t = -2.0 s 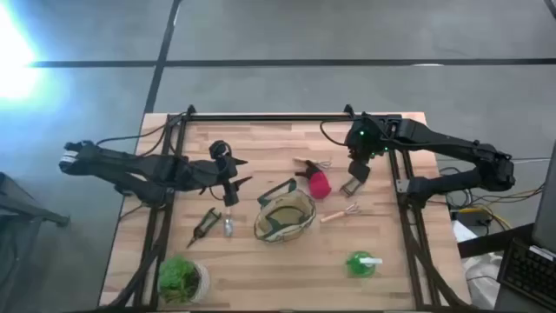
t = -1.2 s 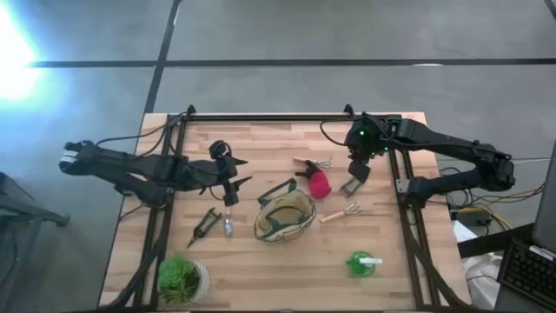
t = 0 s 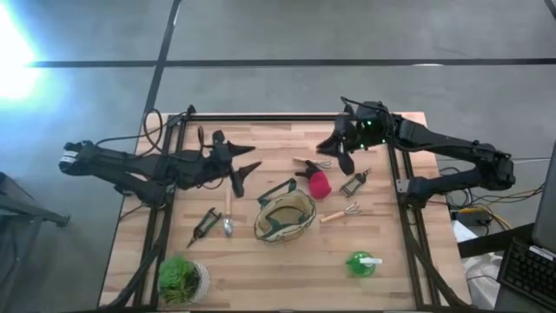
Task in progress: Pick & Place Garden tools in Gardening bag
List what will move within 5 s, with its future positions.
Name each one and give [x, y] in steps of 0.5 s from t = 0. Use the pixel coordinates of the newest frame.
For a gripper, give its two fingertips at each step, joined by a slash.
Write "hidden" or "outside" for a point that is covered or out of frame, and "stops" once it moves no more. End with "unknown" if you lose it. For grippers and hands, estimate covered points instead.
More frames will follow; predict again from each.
robot's left gripper: [254, 147]/[260, 161] [250, 153]/[256, 163] [249, 168]/[251, 180] [240, 166]/[243, 177] stops
robot's right gripper: [316, 153]/[316, 150] [313, 182]/[312, 178] [298, 198]/[297, 194] [292, 213]/[291, 209] [292, 211]/[290, 203] [287, 209]/[286, 202] [288, 210]/[287, 204] [287, 205]/[287, 201] [301, 202]/[300, 200] [298, 202]/[298, 202] [297, 207]/[297, 207]

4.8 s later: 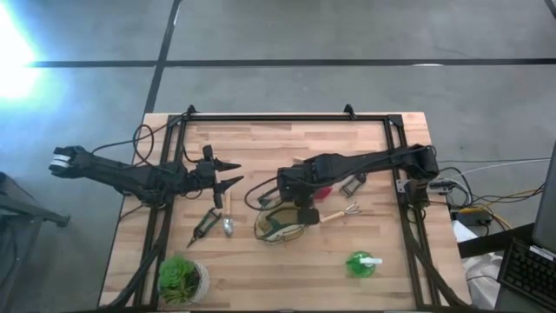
robot's right gripper: [296, 204]/[296, 204] [299, 209]/[299, 209] [297, 216]/[297, 216] [299, 222]/[299, 222] [303, 224]/[303, 224] [325, 208]/[325, 208] [334, 186]/[334, 186] [333, 176]/[333, 176] [335, 174]/[335, 174] [324, 176]/[328, 172] [317, 183]/[325, 176]

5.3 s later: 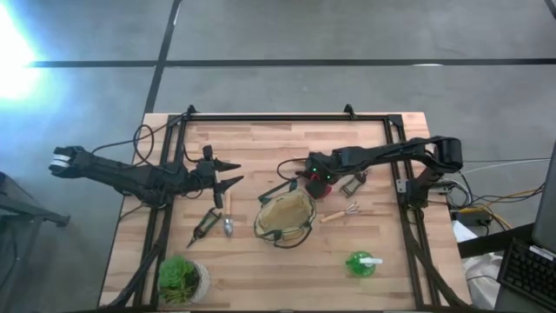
red and black glove: [316, 180] [317, 179] [312, 174] [308, 170] [302, 168] [293, 183] [288, 197] [285, 210] [286, 210] [290, 210] [292, 211]
robot's right gripper: [316, 185]/[324, 177] [320, 179]/[320, 179] [325, 173]/[325, 173] [325, 159]/[325, 159] [309, 169]/[309, 169] [302, 186]/[302, 186] [296, 195]/[296, 195] [289, 206]/[289, 206] [293, 207]/[293, 206] [299, 206]/[299, 206] [301, 210]/[301, 210]

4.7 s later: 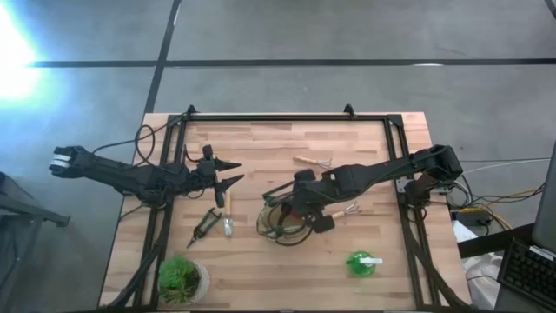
robot's left gripper: [240, 165]/[243, 174] [240, 165]/[243, 174] [240, 165]/[243, 174] [240, 165]/[243, 174] [240, 165]/[243, 174] [240, 165]/[243, 174] [240, 165]/[243, 175] [240, 165]/[243, 175] [238, 158]/[242, 168] [237, 154]/[241, 165] [237, 154]/[241, 164]
robot's right gripper: [301, 207]/[301, 207] [302, 210]/[302, 210] [305, 213]/[305, 213] [308, 213]/[308, 213] [308, 211]/[307, 208] [310, 213]/[307, 204] [327, 210]/[325, 202] [352, 233]/[351, 223] [360, 249]/[361, 239] [364, 261]/[365, 253] [363, 266]/[364, 258]

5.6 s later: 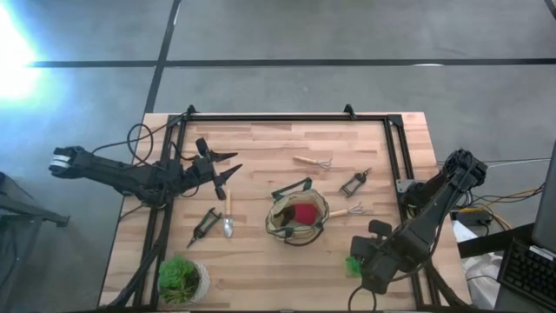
tan and green gardening bag: [297, 215] [297, 215] [297, 215] [297, 215] [297, 215] [297, 215] [298, 213] [301, 211] [309, 217] [313, 225] [310, 225]
red and black glove: [297, 214] [297, 214] [297, 214] [297, 214] [297, 214] [298, 214] [301, 213] [306, 211] [314, 217] [317, 225] [314, 225]
green spray bottle: [362, 263] [362, 261] [358, 245] [332, 222] [308, 205] [294, 207] [287, 209] [288, 208] [296, 213] [298, 218] [295, 218]
robot's right gripper: [364, 262]/[365, 257] [366, 256]/[366, 254] [367, 241]/[366, 238] [353, 219]/[352, 217] [322, 198]/[321, 196] [303, 208]/[302, 206] [294, 212]/[294, 209] [293, 205]/[292, 203] [300, 205]/[300, 203] [299, 211]/[299, 209] [296, 210]/[296, 205]

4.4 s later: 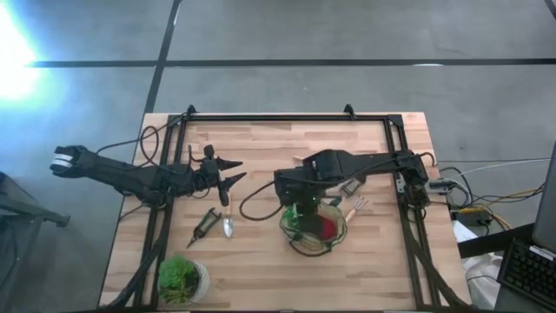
robot's left gripper: [242, 163]/[245, 172] [242, 163]/[245, 172] [242, 163]/[245, 173] [242, 163]/[245, 173] [242, 163]/[245, 173] [242, 164]/[245, 173] [238, 164]/[242, 173] [214, 176]/[219, 184] [208, 190]/[214, 196] [206, 198]/[212, 204] [203, 199]/[209, 205]
robot's right gripper: [300, 212]/[300, 210] [296, 209]/[296, 206] [296, 213]/[295, 203] [301, 212]/[300, 203] [315, 201]/[314, 195] [333, 182]/[333, 180] [352, 183]/[352, 183] [350, 186]/[350, 186] [350, 187]/[350, 187] [349, 187]/[349, 187] [357, 197]/[357, 197]

